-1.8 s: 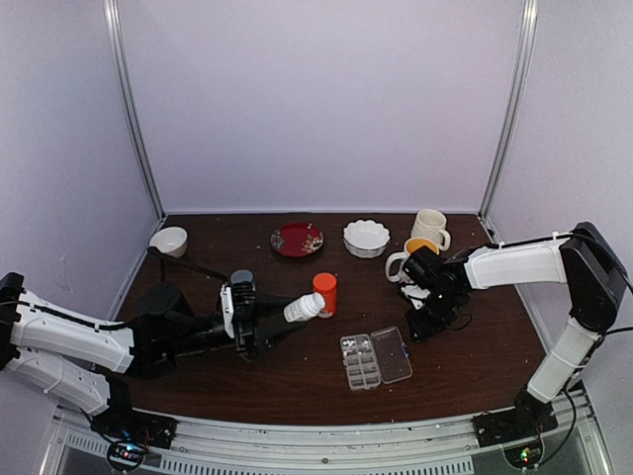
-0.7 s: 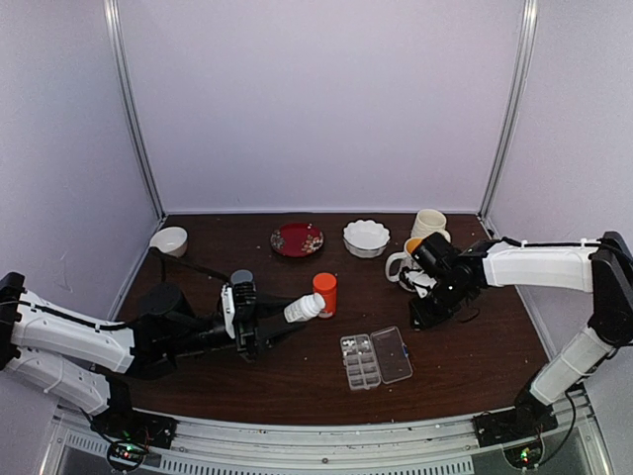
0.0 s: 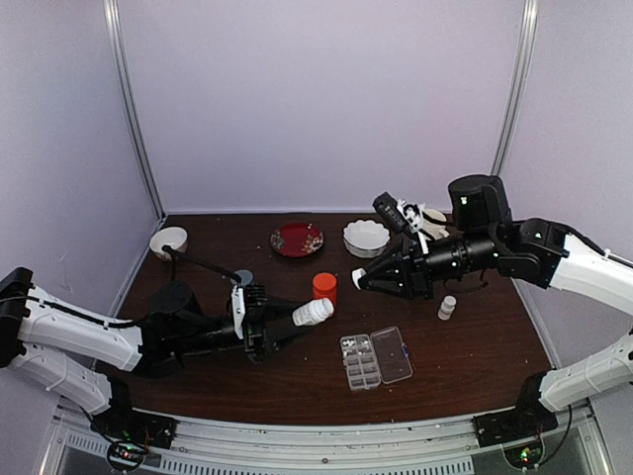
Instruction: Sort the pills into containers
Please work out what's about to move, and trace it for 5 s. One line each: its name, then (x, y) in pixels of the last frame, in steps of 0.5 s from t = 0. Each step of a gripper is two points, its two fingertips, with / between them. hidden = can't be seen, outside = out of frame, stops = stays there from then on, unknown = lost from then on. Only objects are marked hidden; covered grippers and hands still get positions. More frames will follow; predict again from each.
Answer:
white bottle cap: (359, 278) (335, 294) (330, 305) (332, 313) (333, 316) (332, 314) (331, 312) (329, 313) (327, 315) (328, 308) (329, 302)
robot's left gripper: (308, 308)/(312, 327) (309, 310)/(313, 328) (310, 311)/(313, 329) (310, 314)/(313, 332) (312, 322)/(314, 340) (318, 326)/(318, 342) (318, 321)/(318, 337) (309, 307)/(312, 325) (306, 310)/(309, 328) (307, 293)/(310, 312) (308, 297)/(311, 316)
robot's right gripper: (361, 282)/(363, 274) (337, 300)/(338, 289) (331, 312)/(333, 300) (330, 319)/(331, 306) (336, 330)/(333, 314) (342, 333)/(335, 316) (338, 328)/(333, 311) (327, 315)/(331, 307) (318, 313)/(327, 321) (326, 300)/(349, 313) (373, 280)/(390, 240)

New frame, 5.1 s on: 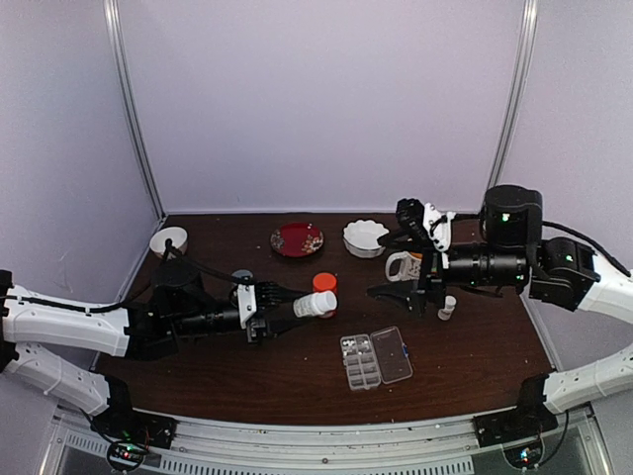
white pill bottle: (314, 305) (318, 306) (318, 308) (318, 307) (318, 306) (318, 307) (318, 315) (321, 320) (325, 314) stops
white bottle cap: (329, 301) (333, 302) (334, 304) (334, 303) (334, 302) (332, 302) (333, 311) (335, 319) (340, 313) stops
robot's left gripper: (309, 298)/(312, 318) (315, 303)/(317, 322) (315, 302)/(318, 321) (315, 303)/(318, 322) (315, 304)/(318, 323) (314, 301)/(317, 320) (315, 310)/(317, 328) (314, 316)/(316, 334) (319, 305)/(321, 323) (322, 309)/(324, 328) (324, 309)/(325, 328)
robot's right gripper: (368, 290)/(379, 242) (347, 303)/(340, 253) (339, 317)/(331, 288) (337, 316)/(331, 291) (335, 314)/(330, 295) (330, 311)/(332, 297) (327, 318)/(337, 317) (326, 322)/(334, 330) (328, 298)/(350, 305) (361, 329)/(364, 293) (346, 328)/(341, 295)

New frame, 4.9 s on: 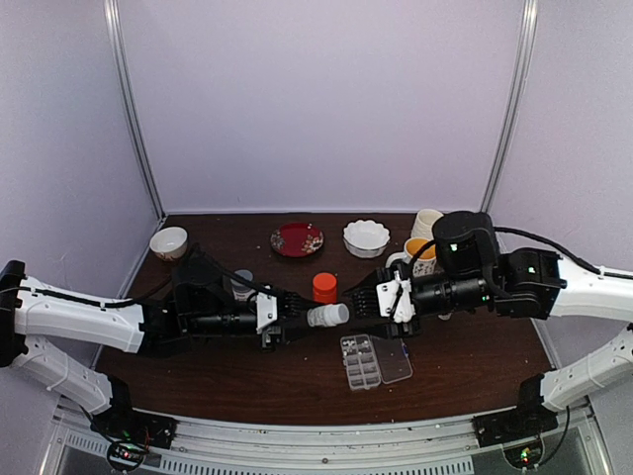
white pill bottle: (326, 316) (326, 316) (326, 316) (325, 315) (325, 315) (362, 306) (414, 294) (425, 303) stops
white bottle cap: (341, 314) (341, 313) (340, 313) (340, 312) (339, 311) (373, 301) (420, 287) (427, 295) stops
robot's left gripper: (324, 309)/(325, 328) (324, 310)/(325, 329) (324, 309)/(325, 328) (323, 309)/(325, 328) (323, 308)/(325, 327) (307, 275)/(322, 330) (284, 254)/(315, 291) (276, 259)/(308, 292) (273, 260)/(305, 292) (271, 255)/(304, 285) (252, 255)/(287, 279)
robot's right gripper: (348, 329)/(344, 296) (341, 326)/(336, 298) (339, 324)/(335, 304) (336, 321)/(334, 304) (334, 317)/(338, 303) (372, 302)/(378, 291) (418, 291)/(427, 285) (422, 301)/(431, 296) (416, 302)/(433, 293) (396, 278)/(416, 266) (377, 261)/(409, 244)

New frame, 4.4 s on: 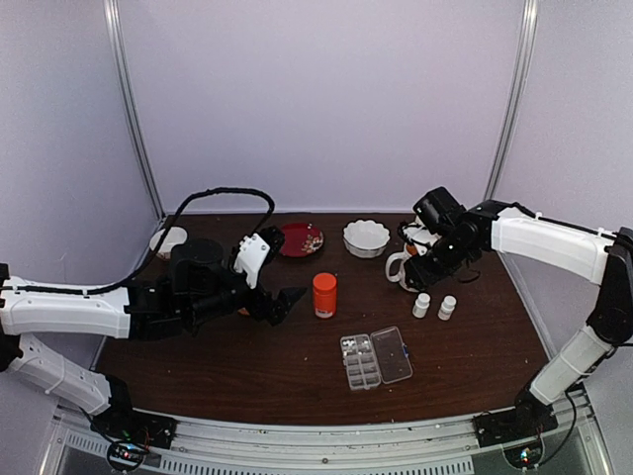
orange pill bottle: (324, 295) (324, 295) (324, 295) (324, 295) (324, 295) (324, 295) (324, 295) (324, 295) (328, 281) (315, 272) (297, 263)
robot's left gripper: (272, 257)/(305, 288) (258, 257)/(292, 283) (229, 254)/(266, 273) (214, 251)/(252, 268) (212, 255)/(250, 271) (212, 257)/(249, 273) (211, 259)/(248, 276) (210, 259)/(248, 275) (226, 265)/(259, 285) (260, 267)/(281, 306) (268, 258)/(287, 301)
robot's right gripper: (407, 283)/(424, 274) (384, 264)/(416, 246) (334, 266)/(366, 249) (311, 276)/(341, 261) (312, 283)/(339, 269) (311, 284)/(337, 271) (311, 286)/(335, 273) (315, 287)/(333, 277) (320, 273)/(339, 263) (314, 256)/(332, 249) (304, 247)/(319, 244)

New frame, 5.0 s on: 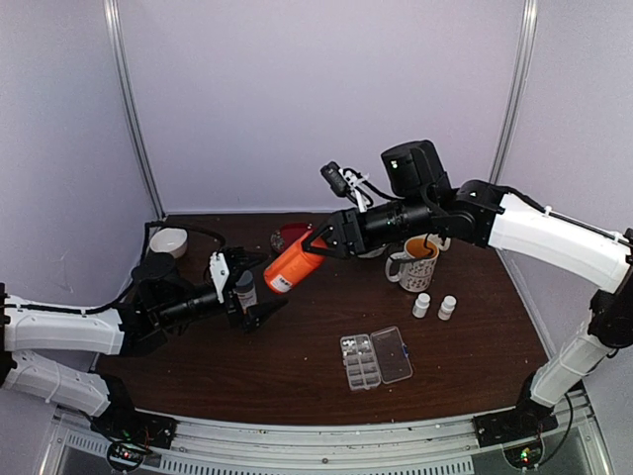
orange pill bottle: (296, 262) (292, 258) (294, 259) (299, 271) (304, 280) (305, 279) (306, 277) (305, 272) (303, 267) stops
robot's left gripper: (268, 257)/(287, 300) (272, 264)/(283, 290) (273, 264)/(284, 290) (281, 277)/(288, 304) (285, 282)/(289, 310) (285, 280)/(290, 308) (286, 278)/(291, 306) (285, 272)/(290, 300) (282, 270)/(288, 297) stops
robot's right gripper: (304, 246)/(318, 243) (301, 243)/(315, 240) (302, 245)/(315, 241) (315, 274)/(314, 250) (333, 285)/(316, 256) (332, 282)/(315, 252) (331, 282)/(316, 251) (331, 284)/(311, 231) (322, 261)/(319, 209) (339, 227)/(361, 219) (325, 237)/(353, 242)

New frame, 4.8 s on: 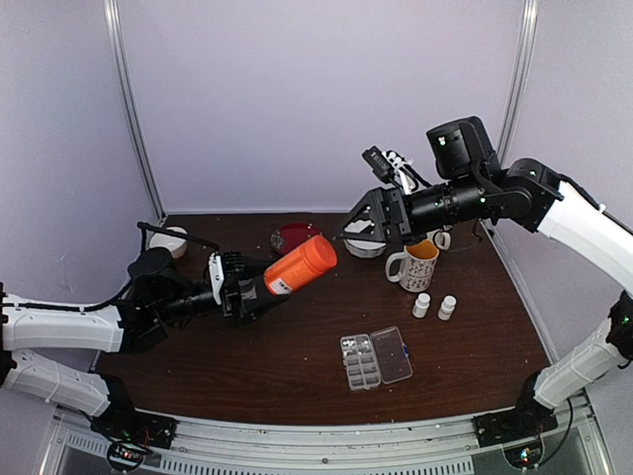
orange pill bottle: (301, 265) (301, 269) (302, 271) (301, 270) (304, 277) (305, 278) (309, 273) stops
robot's left gripper: (279, 266)/(286, 295) (280, 270)/(287, 299) (279, 270)/(287, 299) (279, 270)/(287, 299) (282, 273)/(288, 302) (283, 276)/(288, 305) (287, 272)/(292, 301) (296, 276)/(300, 303) (297, 277)/(301, 304) (295, 273)/(300, 300) (293, 274)/(299, 300)
robot's right gripper: (336, 232)/(362, 236) (312, 240)/(339, 244) (311, 260)/(334, 260) (315, 265)/(329, 258) (331, 282)/(322, 251) (337, 280)/(321, 252) (340, 275)/(323, 246) (343, 277)/(325, 248) (345, 280)/(323, 248) (347, 291)/(314, 235) (346, 225)/(357, 178)

